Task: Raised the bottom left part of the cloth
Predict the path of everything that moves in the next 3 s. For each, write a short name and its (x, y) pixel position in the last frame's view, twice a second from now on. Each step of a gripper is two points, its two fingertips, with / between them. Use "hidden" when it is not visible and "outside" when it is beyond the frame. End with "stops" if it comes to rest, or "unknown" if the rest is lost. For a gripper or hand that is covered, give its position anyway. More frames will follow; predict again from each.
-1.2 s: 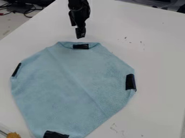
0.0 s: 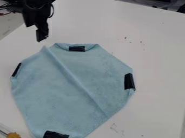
light blue cloth: (69, 90) (69, 90) (69, 90) (69, 90) (60, 89) (52, 90) (47, 91)
black robot gripper: (38, 42)/(45, 39) (33, 50)/(38, 48) (27, 59)/(32, 56) (21, 67)/(25, 65) (7, 74)/(10, 72) outside outside

